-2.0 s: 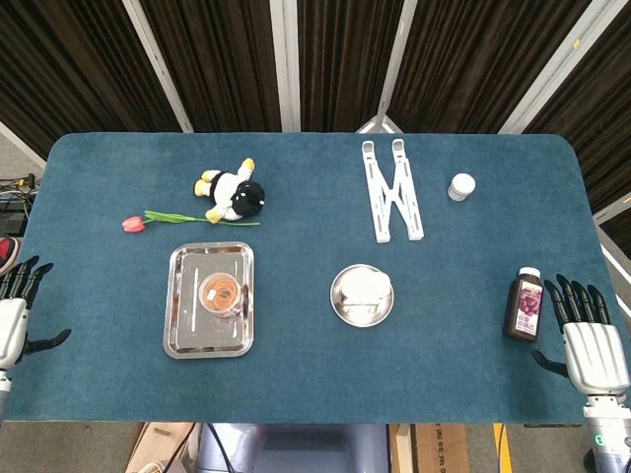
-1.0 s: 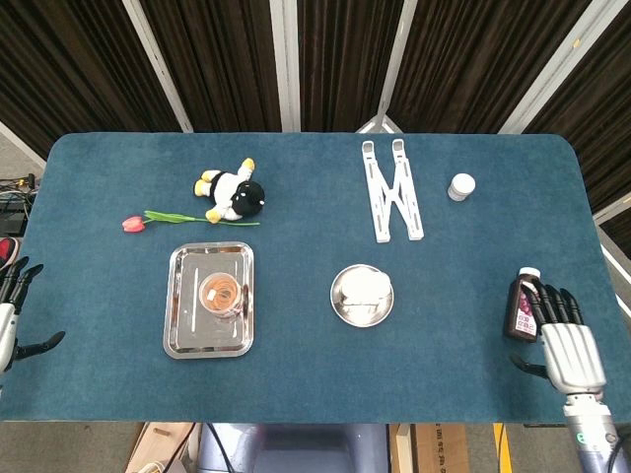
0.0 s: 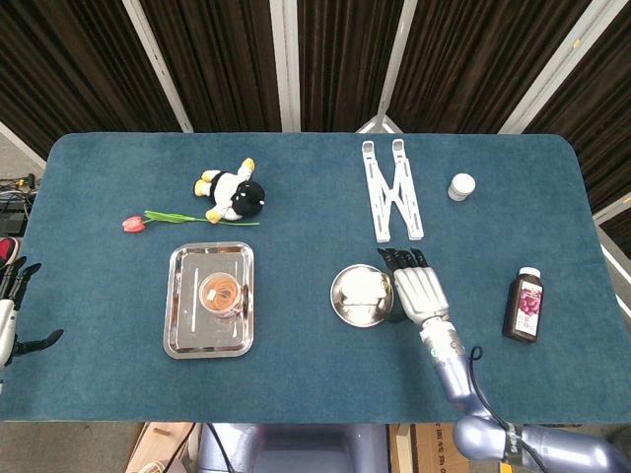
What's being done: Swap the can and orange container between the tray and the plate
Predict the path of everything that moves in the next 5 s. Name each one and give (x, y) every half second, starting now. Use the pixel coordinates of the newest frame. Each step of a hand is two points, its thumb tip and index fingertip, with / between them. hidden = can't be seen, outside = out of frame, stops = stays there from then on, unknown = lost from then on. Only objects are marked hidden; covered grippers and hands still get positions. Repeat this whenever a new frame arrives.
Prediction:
rectangular tin can: (366, 288) (366, 288) (360, 285) (338, 280) (299, 274) (284, 276) (278, 280) stops
left robot hand: (62, 330)/(40, 264) (57, 329)/(33, 263) (55, 328)/(31, 264) (50, 329)/(24, 266) (40, 326)/(4, 270) (31, 324)/(0, 271) (30, 323)/(0, 271) (37, 322)/(11, 269) (81, 324)/(67, 262) (152, 318)/(155, 255) (207, 317)/(222, 261)
right robot hand: (385, 316)/(378, 248) (373, 305)/(368, 249) (358, 300)/(357, 259) (337, 295)/(338, 259) (299, 290)/(299, 252) (287, 292)/(282, 248) (296, 299)/(282, 234) (354, 304)/(344, 237) (463, 342)/(468, 272) (503, 354)/(512, 284) (505, 353)/(515, 283)

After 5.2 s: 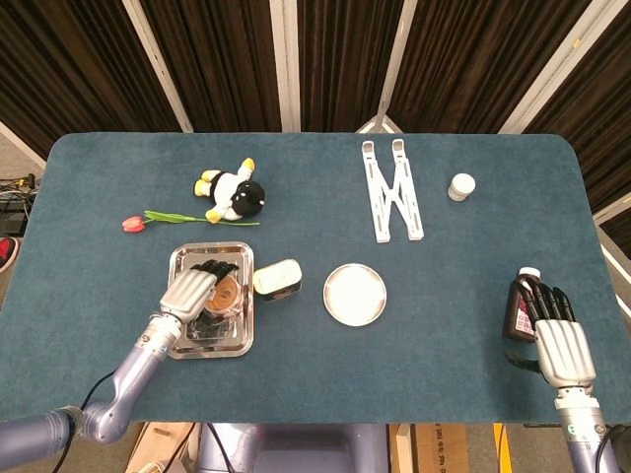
rectangular tin can: (278, 280) (278, 280) (278, 280) (281, 277) (282, 277) (282, 277) (282, 277) (282, 277) (283, 277) (281, 274) (258, 275)
round clear orange container: (221, 295) (227, 300) (253, 332) (275, 329) stops
left robot hand: (222, 318)/(239, 267) (231, 321)/(244, 281) (252, 355)/(273, 311) (272, 351)/(294, 311) (274, 355)/(300, 312) (276, 338)/(299, 288) (282, 305)/(295, 248) (275, 296)/(285, 244) (276, 295)/(285, 253) (276, 292)/(285, 255) (255, 292)/(263, 256)
right robot hand: (506, 352)/(516, 282) (507, 352)/(520, 282) (506, 352)/(521, 283) (506, 352)/(521, 283) (509, 353)/(525, 282) (512, 352)/(530, 281) (515, 351)/(535, 281) (514, 351)/(534, 281) (515, 349)/(536, 280) (515, 350)/(535, 280) (513, 352)/(531, 282)

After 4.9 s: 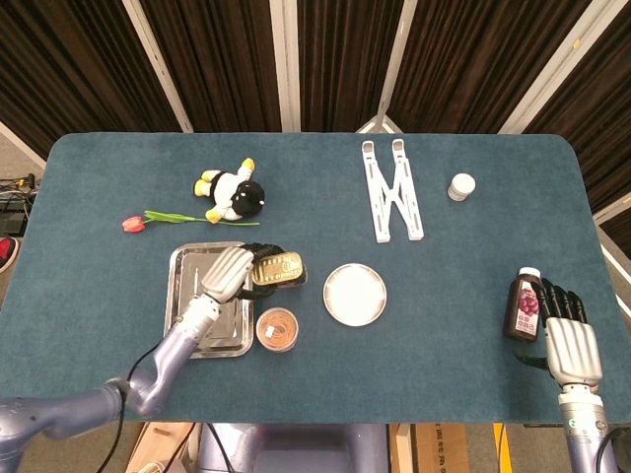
rectangular tin can: (279, 271) (200, 286) (190, 293) (199, 293) stops
round clear orange container: (277, 330) (277, 330) (277, 330) (277, 330) (277, 330) (277, 330) (277, 330) (277, 330) (277, 330) (288, 326) (333, 301)
left robot hand: (275, 289)/(284, 252) (198, 302)/(204, 265) (189, 307)/(192, 273) (199, 316)/(207, 272) (110, 319)/(104, 257) (71, 326)/(54, 262) (67, 321)/(47, 258) (63, 317)/(38, 255) (56, 314)/(28, 252) stops
right robot hand: (514, 352)/(531, 282) (512, 352)/(530, 283) (514, 352)/(532, 283) (514, 353)/(534, 283) (497, 360)/(509, 286) (387, 356)/(370, 286) (341, 357)/(317, 290) (311, 359)/(284, 294) (293, 355)/(271, 303) (298, 348)/(281, 300) (339, 323)/(328, 275)

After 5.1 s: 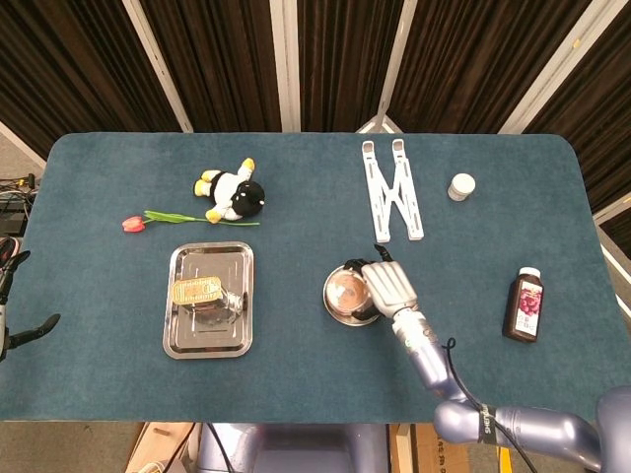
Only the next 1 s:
right robot hand: (353, 314)/(344, 266) (370, 314)/(358, 250) (436, 298)/(432, 230)

